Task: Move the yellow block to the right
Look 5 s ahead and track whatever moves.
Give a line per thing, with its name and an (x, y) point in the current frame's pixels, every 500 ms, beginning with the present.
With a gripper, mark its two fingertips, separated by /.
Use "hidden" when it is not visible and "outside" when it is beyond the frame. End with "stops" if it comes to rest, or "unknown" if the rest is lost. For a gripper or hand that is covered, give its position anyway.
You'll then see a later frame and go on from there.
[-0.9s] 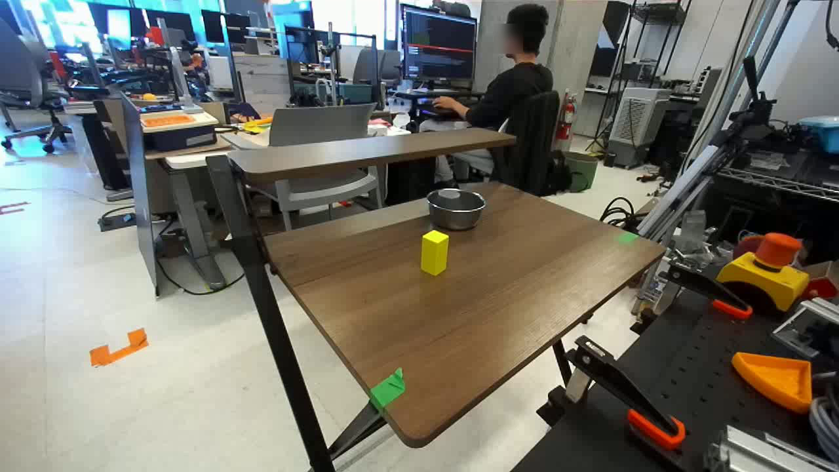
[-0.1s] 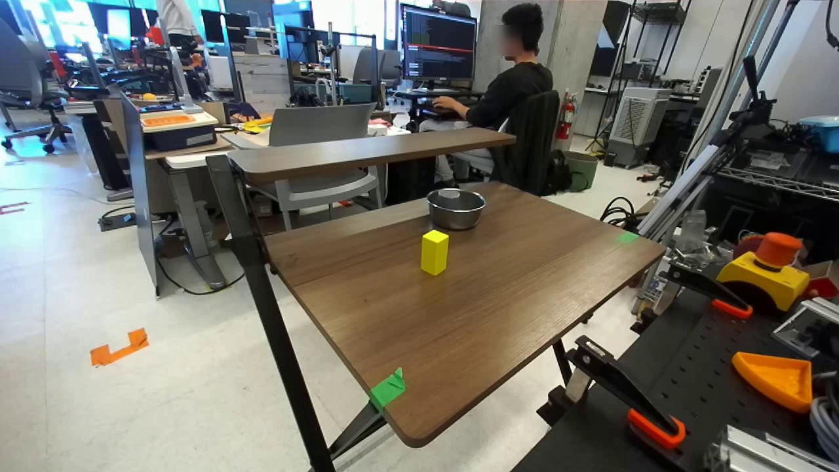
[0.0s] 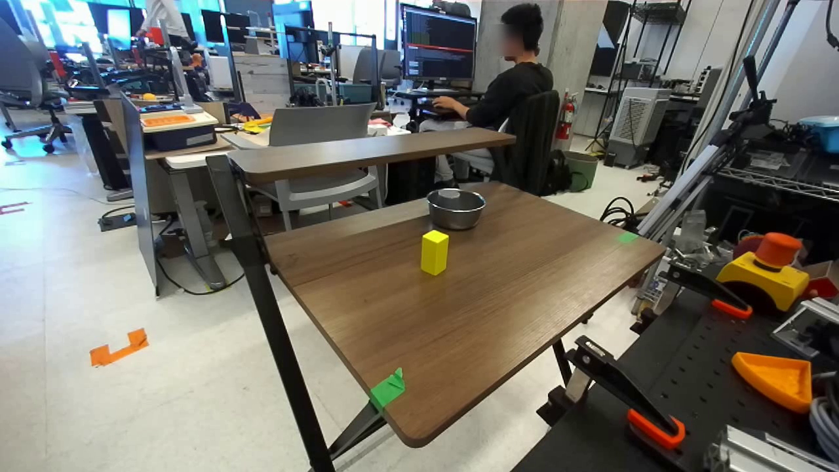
yellow block: (434, 253) (434, 253) (434, 253) (434, 253) (434, 253) (437, 250) (439, 248) (482, 232) (524, 216) (555, 205) (544, 214)
gripper: outside (596, 33)/(548, 18) (514, 136)/(469, 143) (471, 184)/(429, 199) (457, 211)/(416, 229) (454, 231)/(422, 247) (450, 245)/(437, 253) (484, 176)/(471, 181) (564, 174)/(551, 177) (567, 207)/(553, 211) (557, 213)/(535, 218)

